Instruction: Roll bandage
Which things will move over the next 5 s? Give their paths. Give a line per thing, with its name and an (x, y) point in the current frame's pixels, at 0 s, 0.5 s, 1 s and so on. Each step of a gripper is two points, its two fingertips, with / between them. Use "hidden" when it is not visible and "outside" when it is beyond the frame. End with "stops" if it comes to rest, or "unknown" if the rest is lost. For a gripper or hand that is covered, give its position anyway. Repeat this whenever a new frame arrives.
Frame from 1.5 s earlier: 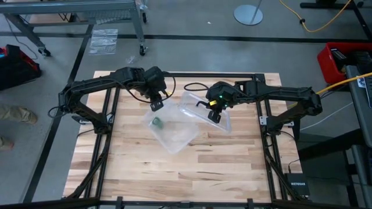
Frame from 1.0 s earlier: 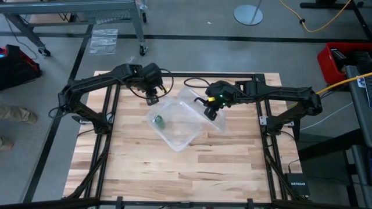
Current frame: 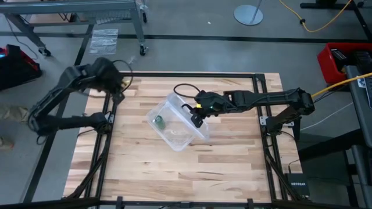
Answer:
clear lid with black handle: (188, 116) (185, 117) (182, 119) (182, 119) (181, 118) (180, 118) (178, 119) stops
robot's left gripper: (123, 88)/(123, 88) (133, 107)/(133, 107) (142, 123)/(142, 123) (155, 132)/(155, 132) (164, 133)/(164, 133) (165, 132)/(165, 132) (165, 132)/(165, 132) (165, 132)/(165, 132) (157, 128)/(157, 128) (151, 122)/(151, 122) (149, 119)/(149, 119)
robot's right gripper: (191, 112)/(192, 110) (188, 110)/(189, 109) (185, 113)/(187, 111) (185, 113)/(186, 111) (185, 113)/(186, 111) (184, 115)/(186, 113) (180, 117)/(182, 115) (178, 116)/(181, 114) (178, 118)/(181, 116) (176, 118)/(178, 115) (177, 114)/(179, 111)

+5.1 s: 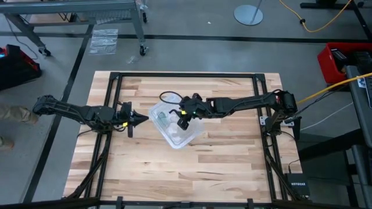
robot's left gripper: (149, 118)/(149, 118) (148, 111)/(148, 111) (131, 95)/(131, 95) (129, 110)/(129, 111) (142, 118)/(142, 118) (144, 121)/(144, 121) stops
robot's right gripper: (177, 112)/(179, 109) (188, 95)/(190, 92) (225, 92)/(228, 89) (230, 111)/(232, 108) (224, 126)/(224, 123) (224, 134)/(223, 130) (225, 135)/(225, 131) (225, 134)/(225, 131) (225, 132)/(225, 129) (226, 125)/(226, 122) (230, 122)/(230, 118)

